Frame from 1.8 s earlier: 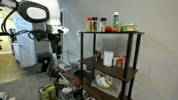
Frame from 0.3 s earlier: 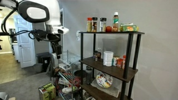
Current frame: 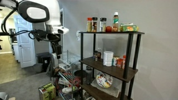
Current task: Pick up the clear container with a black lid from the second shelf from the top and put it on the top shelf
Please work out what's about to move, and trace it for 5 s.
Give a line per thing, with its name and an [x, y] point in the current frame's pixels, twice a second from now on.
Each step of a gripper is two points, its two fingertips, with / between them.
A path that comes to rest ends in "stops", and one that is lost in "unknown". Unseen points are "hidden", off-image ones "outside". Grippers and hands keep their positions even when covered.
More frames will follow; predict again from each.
gripper: [59, 59]/[55, 53] [59, 59]/[55, 53] [68, 61]/[64, 55] [80, 62]/[75, 56] [89, 61]/[82, 56] [96, 59]/[89, 55] [98, 60]/[91, 57] [96, 62]/[89, 59] [96, 58]/[90, 55] stops

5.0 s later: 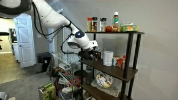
clear spice jar with black lid and dark contents: [95, 56] [95, 56] [95, 56] [95, 56] [95, 56] [95, 56] [95, 54] [94, 56] [91, 58] [86, 60] [82, 59]
gripper: [97, 57]/[91, 55] [95, 53]/[89, 51] [97, 53]/[91, 51] [99, 54]/[93, 52] [99, 54]/[95, 53] [98, 54]/[95, 53] [97, 52]/[93, 51] [97, 54]/[93, 52] [93, 57]/[89, 55] [90, 57]/[86, 55] [85, 57]/[81, 55]

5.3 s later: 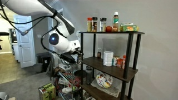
clear spice jar with black lid and dark contents: [79, 58] [76, 49] [75, 47] [76, 46] [77, 41] [78, 32] [82, 27] [86, 24] [91, 24] [95, 24] [98, 23]
gripper: [82, 55]/[78, 53] [78, 45]/[74, 44] [78, 42]/[74, 41] [78, 42]/[74, 41] [79, 38]/[75, 37] [80, 28]/[75, 29] [83, 22]/[79, 22] [87, 20]/[83, 20] [92, 18]/[88, 18] [98, 19]/[94, 19] [101, 21]/[97, 20]

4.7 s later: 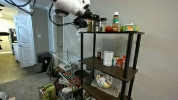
clear spice jar with black lid and dark contents: [97, 24] [99, 23] [101, 23] [104, 23] [106, 23] [106, 23] [105, 22] [103, 21] [104, 22] stops
gripper: [99, 21]/[95, 20] [102, 21]/[98, 20] [103, 20]/[99, 20] [105, 20]/[101, 20] [109, 21]/[105, 21] [108, 19]/[104, 19] [105, 18]/[101, 18] [106, 18]/[102, 18] [108, 20]/[104, 20] [109, 21]/[105, 20] [110, 20]/[103, 20]

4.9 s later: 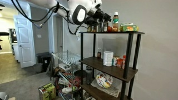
gripper: [110, 21]/[103, 20] [106, 19]/[99, 18] [101, 19]/[94, 18] [99, 20]/[92, 19] [97, 23]/[92, 22] [96, 26]/[94, 25] [97, 28]/[97, 28] [99, 28]/[99, 28] [101, 25]/[101, 25] [102, 26]/[102, 26] [102, 27]/[102, 27]

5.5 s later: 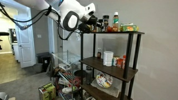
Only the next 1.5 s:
gripper: [103, 28]/[103, 28] [102, 27]/[101, 27] [92, 30]/[92, 30] [87, 33]/[87, 33]

